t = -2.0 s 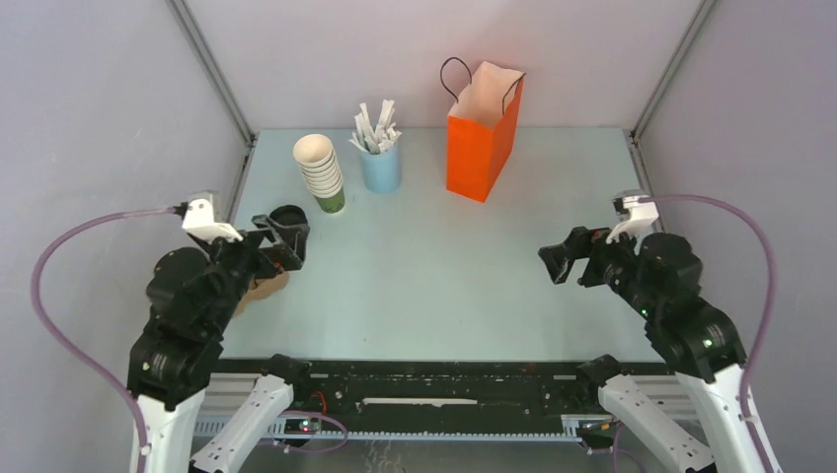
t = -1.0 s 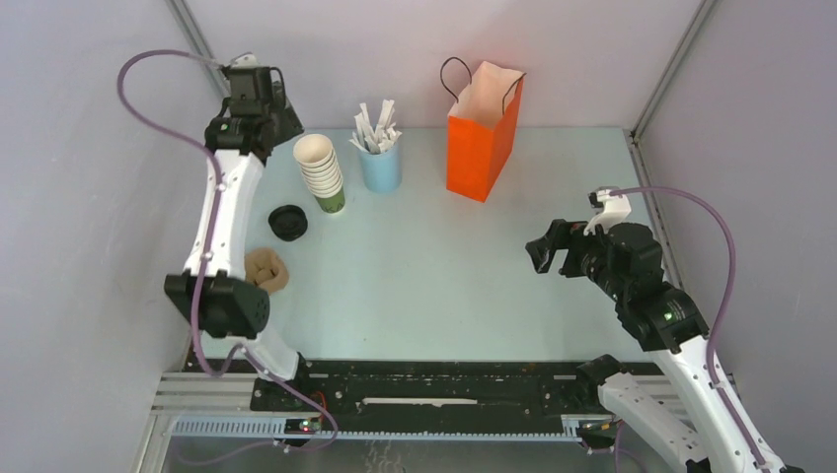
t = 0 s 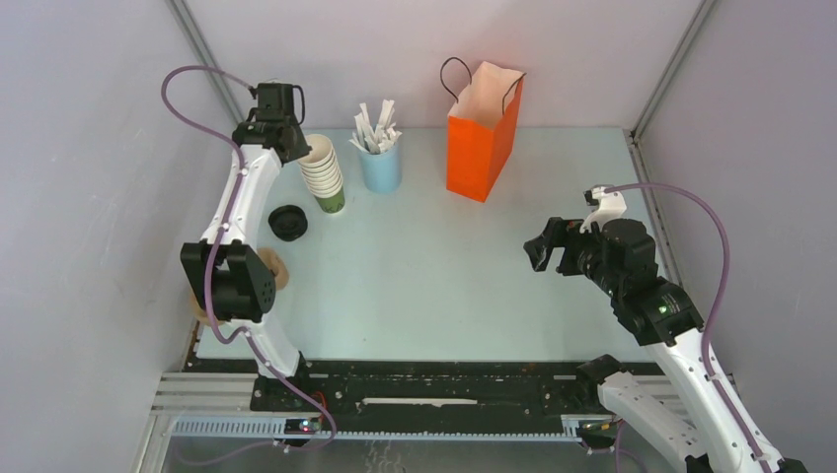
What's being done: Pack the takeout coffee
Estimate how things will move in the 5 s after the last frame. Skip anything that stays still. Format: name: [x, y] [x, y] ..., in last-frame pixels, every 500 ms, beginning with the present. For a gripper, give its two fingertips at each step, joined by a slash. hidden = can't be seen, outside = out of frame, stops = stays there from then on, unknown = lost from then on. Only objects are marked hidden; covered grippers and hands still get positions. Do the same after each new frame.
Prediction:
green paper cup: [315, 155] [315, 155] [315, 155] [315, 155] [315, 155] [314, 155] [310, 149] [310, 134] [422, 239] [463, 283] [458, 287]
robot's left gripper: [291, 155]/[298, 152] [292, 153]/[296, 152] [293, 153]/[295, 152] [292, 153]/[295, 152] [292, 154]/[295, 153] [294, 154]/[294, 154] [289, 149]/[289, 149] [282, 131]/[282, 131] [419, 239]/[419, 239] [448, 270]/[448, 270] [348, 227]/[384, 224]

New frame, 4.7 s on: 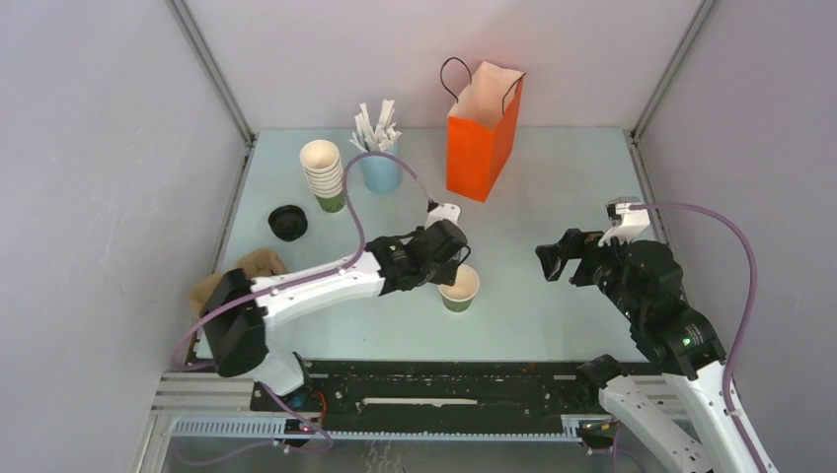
black cup lid: [288, 221] [288, 221] [288, 221] [288, 221] [289, 221] [290, 221] [287, 214] [277, 206] [274, 205] [372, 219] [437, 231]
robot's left gripper: [432, 264]/[451, 268] [254, 232]/[288, 213] [257, 232]/[274, 223] [262, 227]/[270, 222] [267, 226]/[270, 225] [270, 223]/[270, 223] [266, 214]/[266, 214] [265, 213]/[265, 213] [248, 213]/[248, 213] [374, 224]/[374, 224] [416, 226]/[416, 226]
robot's right gripper: [539, 247]/[576, 244] [531, 253]/[567, 249] [524, 259]/[559, 252] [521, 260]/[556, 252] [521, 261]/[555, 253] [520, 261]/[554, 254] [519, 261]/[553, 254] [518, 262]/[552, 254] [515, 262]/[549, 254] [488, 265]/[512, 257] [465, 263]/[476, 257]

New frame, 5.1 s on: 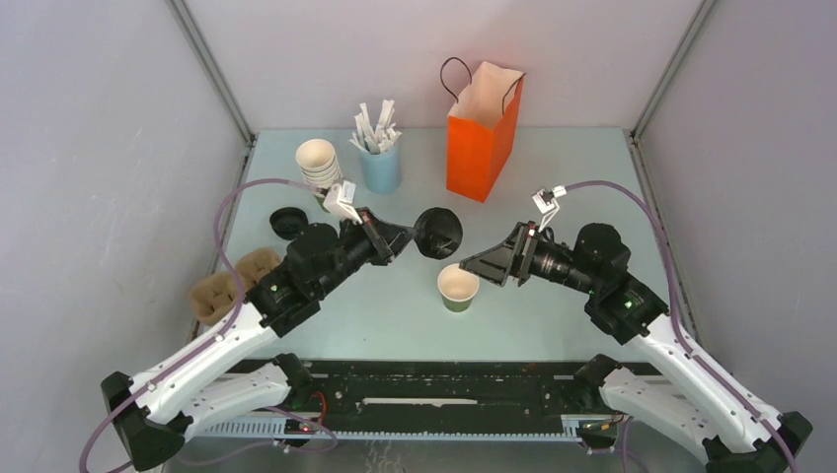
black cup lid: [438, 233] [437, 243] [440, 247] [438, 251] [437, 252] [435, 248] [420, 219] [403, 224] stops
robot's left gripper: [415, 230]/[415, 230] [414, 242]/[414, 242] [417, 243]/[417, 243] [416, 246]/[416, 246] [412, 243]/[421, 244] [416, 245]/[416, 245] [417, 211]/[417, 211] stops
robot's right gripper: [461, 263]/[474, 258] [459, 245]/[481, 246] [461, 249]/[478, 248] [461, 249]/[461, 249] [460, 250]/[460, 250] [449, 256]/[468, 251] [462, 249]/[474, 232] [424, 239]/[420, 224] [411, 249]/[405, 232] [410, 242]/[406, 227] [410, 237]/[406, 226]

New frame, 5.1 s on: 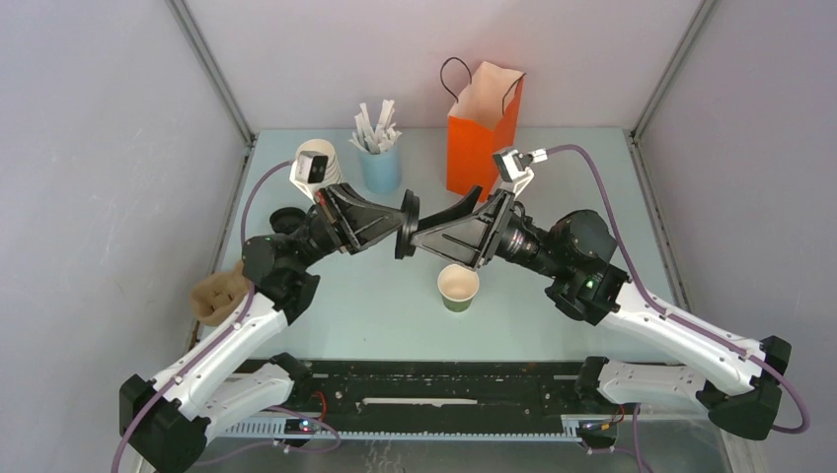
black cup lid: [407, 225] [404, 226] [408, 228] [415, 228] [451, 233] [475, 270] [457, 276] stops
robot's left gripper: [410, 214]/[410, 214] [408, 215]/[408, 215] [410, 218]/[410, 218] [414, 219]/[410, 222] [352, 224]/[371, 216] [308, 226]/[342, 221] [301, 226]/[338, 225] [305, 231]/[341, 231] stops
robot's right gripper: [413, 234]/[406, 225] [416, 229]/[407, 225] [413, 228]/[408, 226] [414, 228]/[410, 225] [456, 237]/[470, 229] [471, 280]/[502, 264] [446, 281]/[475, 262] [449, 285]/[476, 266] stops

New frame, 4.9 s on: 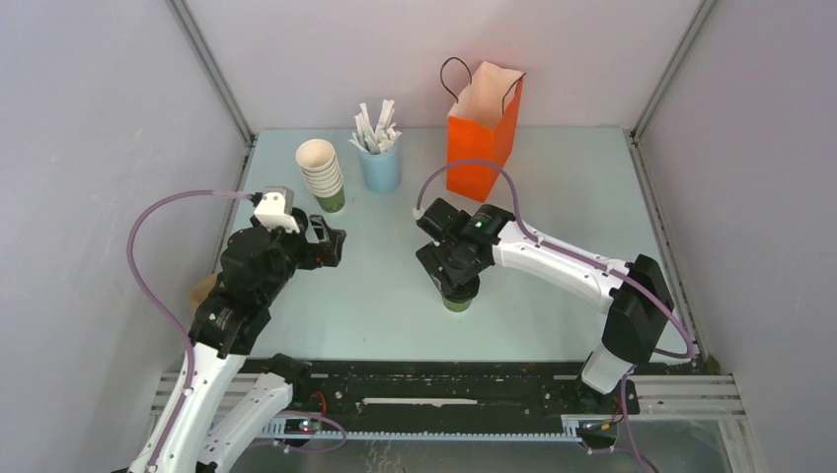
robot's left gripper: [307, 230]/[344, 231] [308, 229]/[345, 231] [339, 235]/[370, 237] [412, 266]/[420, 262] [431, 271]/[438, 265] [436, 287]/[447, 281] stops
robot's right gripper: [447, 288]/[475, 269] [446, 289]/[477, 268] [447, 283]/[479, 263] [483, 265]/[500, 268] [478, 267]/[487, 275] [471, 275]/[480, 282] [474, 281]/[480, 288] [473, 273]/[482, 284] [472, 279]/[478, 289] [462, 292]/[473, 302] [464, 295]/[474, 305]

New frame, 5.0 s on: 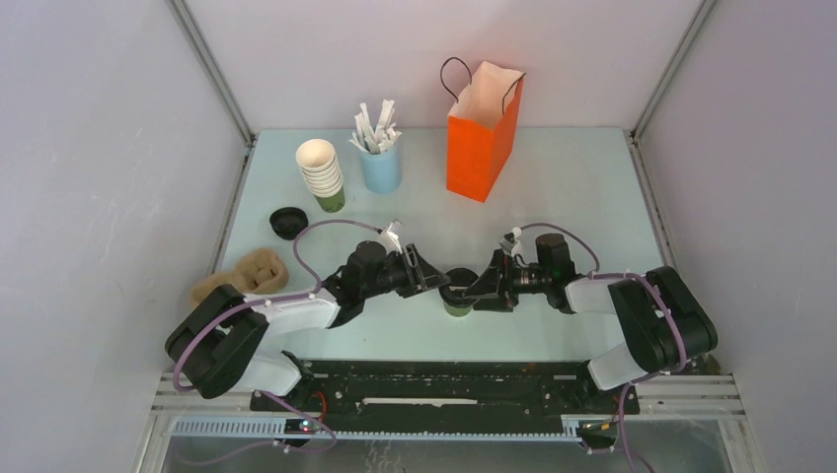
robot's left gripper: [439, 284]/[448, 280] [435, 281]/[447, 278] [437, 283]/[449, 281] [436, 283]/[449, 281] [437, 282]/[450, 281] [437, 282]/[451, 280] [426, 283]/[452, 281] [438, 286]/[458, 283] [440, 297]/[456, 294] stops
robot's right gripper: [464, 295]/[474, 305] [475, 268]/[484, 279] [472, 272]/[479, 284] [470, 270]/[478, 283] [461, 268]/[471, 279] [465, 268]/[478, 278] [467, 271]/[478, 280] stops

